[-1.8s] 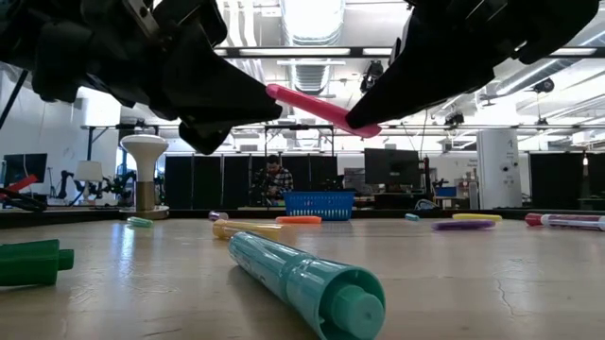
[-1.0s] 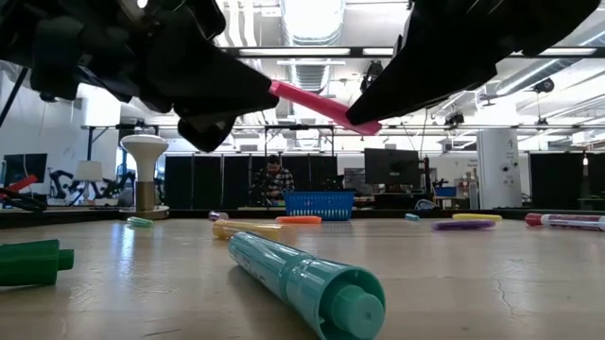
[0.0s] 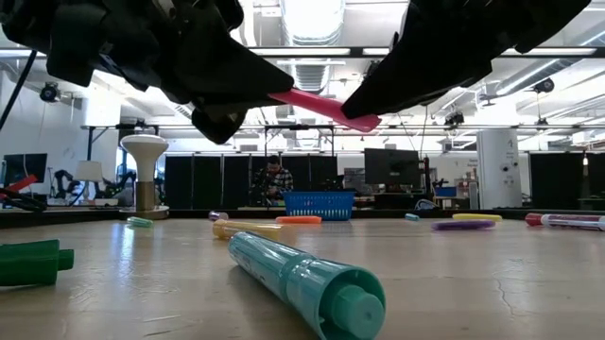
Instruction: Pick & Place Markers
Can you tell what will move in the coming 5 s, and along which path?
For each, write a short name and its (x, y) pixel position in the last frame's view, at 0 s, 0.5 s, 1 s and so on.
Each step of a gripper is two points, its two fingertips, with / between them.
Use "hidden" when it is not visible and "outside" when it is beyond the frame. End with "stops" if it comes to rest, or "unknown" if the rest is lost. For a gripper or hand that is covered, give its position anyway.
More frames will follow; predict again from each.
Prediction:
pink highlighter: (324, 108) (295, 116) (199, 115) hidden hidden hidden hidden hidden hidden hidden hidden
robot's left gripper: (288, 89)/(287, 85) (279, 98)/(278, 95) (131, 69)/(127, 64) outside outside outside outside (227, 63)/(227, 63) (235, 85)/(235, 85) (236, 91)/(236, 91) (235, 98)/(235, 98)
robot's right gripper: (347, 113)/(346, 116) (347, 93)/(346, 100) (363, 56)/(358, 69) (366, 65)/(361, 76) (372, 77)/(365, 86) (372, 78)/(366, 86) (379, 132)/(373, 133) (373, 133)/(372, 134) (440, 104)/(440, 104) (498, 141)/(498, 141) (529, 193)/(541, 191)

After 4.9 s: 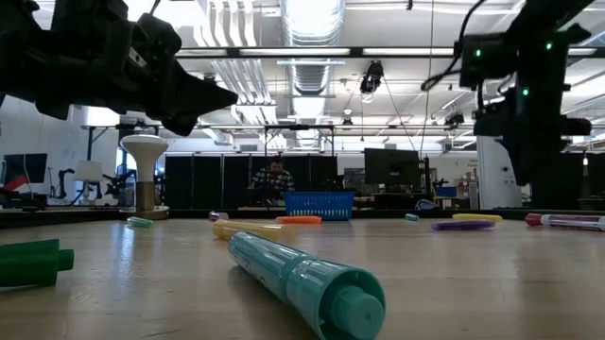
white marker with red cap: (569, 222) (569, 222) (568, 222) (566, 200) (565, 167) hidden hidden hidden hidden hidden hidden
robot's right gripper: (523, 185)/(532, 184) (527, 212)/(538, 212) (533, 226)/(543, 226) (525, 217)/(532, 218) (552, 150)/(559, 153) outside outside outside outside outside outside

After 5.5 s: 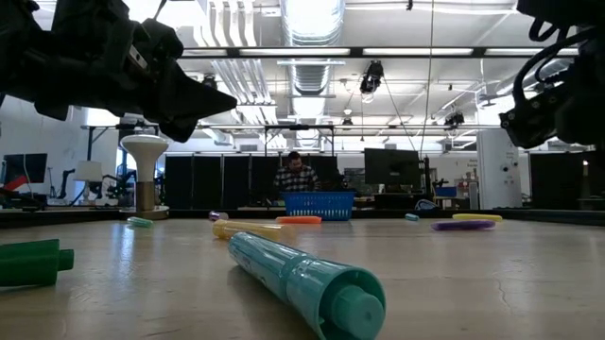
purple marker: hidden hidden (573, 201) (463, 132) (354, 63) (304, 43) (293, 54) hidden hidden hidden hidden
robot's left gripper: (234, 104)/(234, 103) (231, 114)/(231, 114) (239, 140)/(239, 140) (293, 120)/(291, 113) (304, 75)/(300, 64) (323, 39)/(321, 31) (304, 59)/(303, 55) (140, 84)/(140, 80) outside outside outside
robot's right gripper: outside outside (528, 200)/(527, 202) (344, 116)/(343, 119) (303, 3)/(303, 7) outside outside (349, 12)/(348, 22) (363, 55)/(363, 59) stops

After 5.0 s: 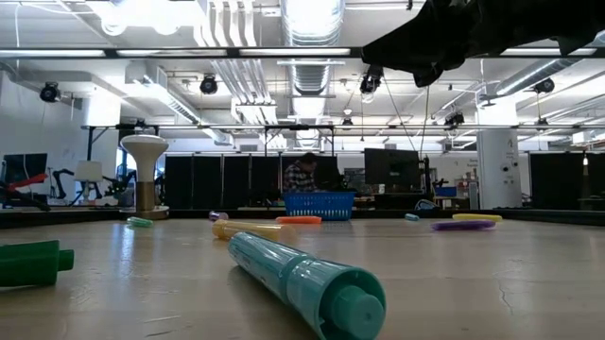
amber yellow marker: (254, 232) (254, 232) (254, 232) (254, 232) (255, 232) (265, 229) (301, 196) (317, 159) hidden hidden hidden
robot's left gripper: outside (115, 97)/(114, 97) (276, 83)/(276, 83) (257, 129)/(257, 129) (233, 148)/(233, 148) (232, 152)/(232, 152) (232, 160)/(232, 160) (231, 166)/(231, 166) (230, 170)/(230, 170) (230, 172)/(230, 172) (232, 175)/(232, 175)
robot's right gripper: (363, 54)/(362, 57) (361, 55)/(360, 58) (361, 71)/(361, 75) (326, 112)/(332, 120) (269, 196)/(287, 201) (260, 249)/(273, 246) (324, 183)/(327, 180) (322, 172)/(322, 170) (324, 199)/(324, 197) (325, 186)/(326, 181) (332, 143)/(332, 143)

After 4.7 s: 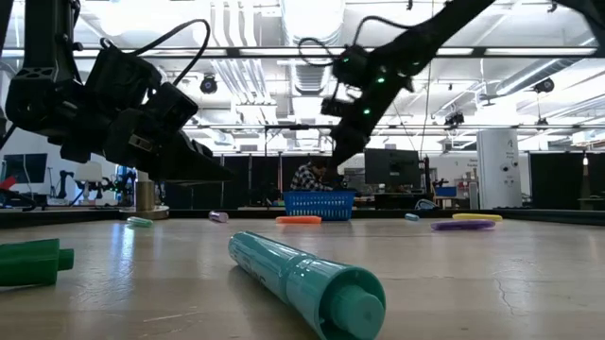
orange highlighter: (299, 220) (299, 220) (299, 220) (299, 220) (302, 220) (305, 220) (297, 218) (291, 213) (291, 205) stops
robot's left gripper: (228, 177)/(228, 177) (236, 174)/(236, 174) (237, 181)/(237, 181) (238, 186)/(238, 186) (236, 189)/(236, 189) (235, 193)/(235, 193) (235, 192)/(235, 192) (235, 192)/(235, 192) (235, 191)/(235, 191) (240, 188)/(240, 188) (252, 192)/(251, 191)
robot's right gripper: (329, 168)/(331, 166) (338, 126)/(338, 126) (348, 125)/(348, 125) (318, 179)/(320, 180) (309, 220)/(316, 219) (311, 226)/(312, 225) (314, 222)/(315, 221) (306, 212)/(307, 211) (313, 207)/(313, 207) stops

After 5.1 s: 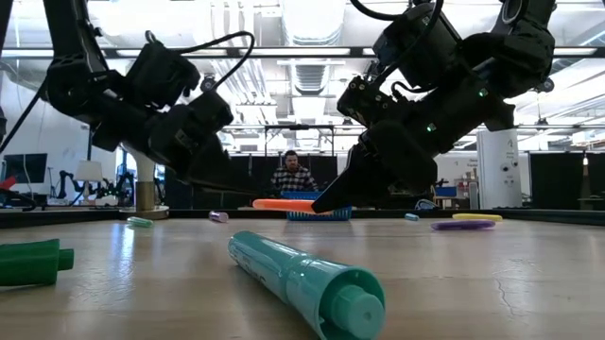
orange highlighter: (293, 206) (290, 199) (288, 193) (287, 190) (286, 188) (286, 188) (207, 186) hidden hidden hidden hidden
robot's left gripper: (255, 190)/(253, 187) (253, 194)/(246, 185) (261, 186)/(257, 178) (264, 192)/(259, 184) (267, 186)/(264, 182) (264, 189)/(263, 187) (202, 176)/(200, 174) (2, 96)/outside outside outside outside
robot's right gripper: (315, 209)/(315, 208) (312, 204)/(313, 203) (307, 197)/(308, 196) (305, 193)/(306, 192) (306, 194)/(307, 193) (306, 193)/(306, 192) (318, 153)/(320, 153) (341, 138)/(342, 137) (342, 140)/(343, 139) (343, 141)/(343, 140) (346, 146)/(346, 145)

